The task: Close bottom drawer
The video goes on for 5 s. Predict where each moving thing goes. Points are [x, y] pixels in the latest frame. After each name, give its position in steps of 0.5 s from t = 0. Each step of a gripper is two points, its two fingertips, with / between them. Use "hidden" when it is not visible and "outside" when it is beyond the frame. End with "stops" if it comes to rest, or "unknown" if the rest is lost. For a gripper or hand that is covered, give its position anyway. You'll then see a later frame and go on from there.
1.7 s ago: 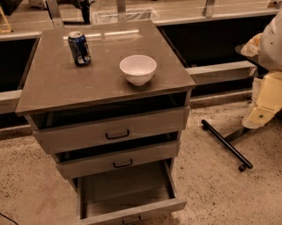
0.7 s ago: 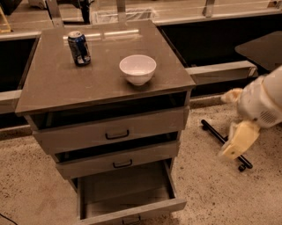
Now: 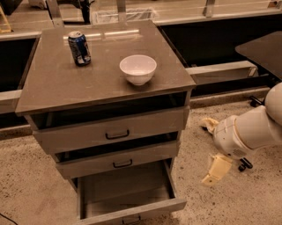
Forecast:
robot gripper with yellow fingers: [200, 123]/[202, 183] [176, 137]/[180, 194] [157, 156]/[160, 211] [146, 172]/[147, 223] [144, 176]/[147, 223] [130, 186]/[138, 223] [124, 197]/[130, 223] [126, 201]/[131, 223] [134, 211]/[137, 223] [141, 217]/[142, 223] [145, 208]/[142, 223]

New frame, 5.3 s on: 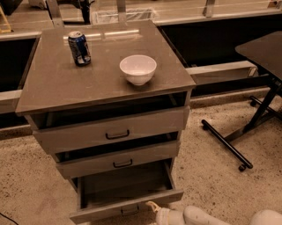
gray drawer with black handle: [126, 190] [125, 186] [125, 185] [125, 185] [125, 185] [124, 184] [124, 180] stops
robot gripper with yellow fingers: [147, 203]/[142, 223] [146, 197]/[139, 223] [139, 202]/[137, 223] [132, 211]/[132, 221] [133, 205]/[131, 216] [136, 195]/[132, 217] [142, 186]/[133, 221] [137, 187]/[130, 218] [128, 195]/[126, 211] [126, 199]/[126, 202] [124, 196]/[124, 198]

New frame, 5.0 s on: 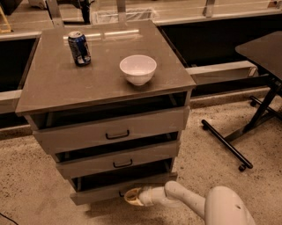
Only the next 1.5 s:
robot gripper with yellow fingers: [124, 196]/[124, 198] [122, 193]/[122, 195] [124, 187]/[122, 201] [126, 181]/[122, 209]

